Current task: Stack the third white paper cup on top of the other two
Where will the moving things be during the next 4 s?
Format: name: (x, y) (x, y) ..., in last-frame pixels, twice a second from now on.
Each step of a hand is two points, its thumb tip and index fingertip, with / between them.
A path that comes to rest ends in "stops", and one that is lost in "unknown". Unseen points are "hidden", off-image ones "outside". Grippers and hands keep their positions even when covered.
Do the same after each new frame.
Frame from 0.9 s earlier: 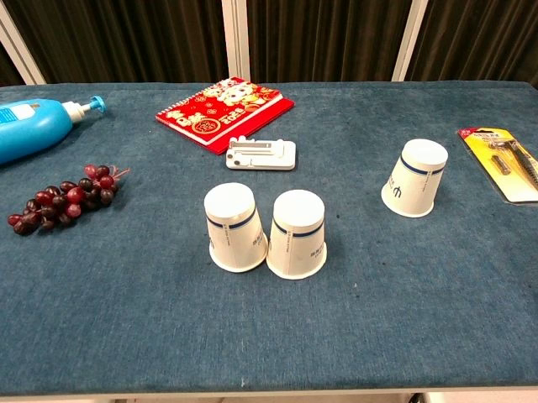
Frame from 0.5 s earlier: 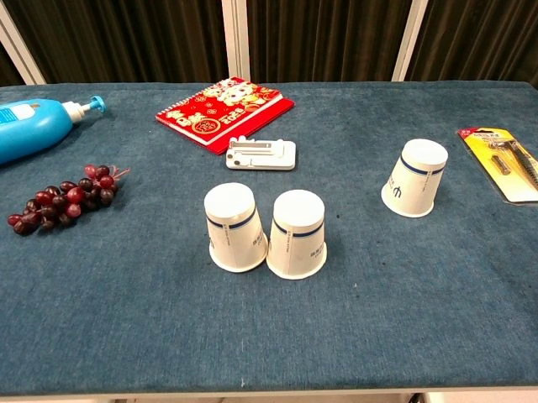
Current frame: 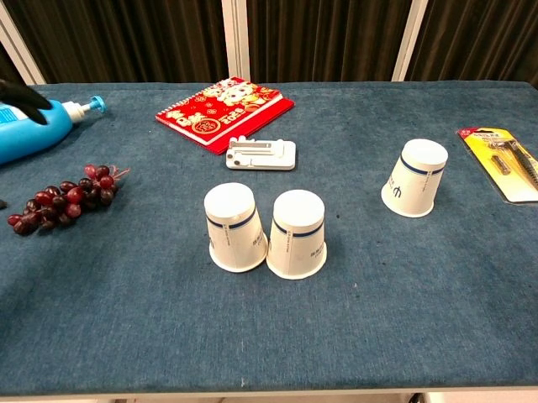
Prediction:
white paper cup with blue stripe: (414, 178) (414, 178) (418, 176) (422, 152) (300, 121) (252, 164) (256, 172) stops
left robot hand: (5, 204)/(45, 123) (15, 199)/(48, 116) (0, 198)/(8, 114) outside outside outside outside outside outside
right robot hand: outside (452, 185)/(409, 107) (429, 176)/(399, 139) (439, 151)/(413, 123) (325, 118)/(288, 76) (272, 164)/(238, 120) (274, 172)/(238, 126) (285, 164)/(240, 113) outside

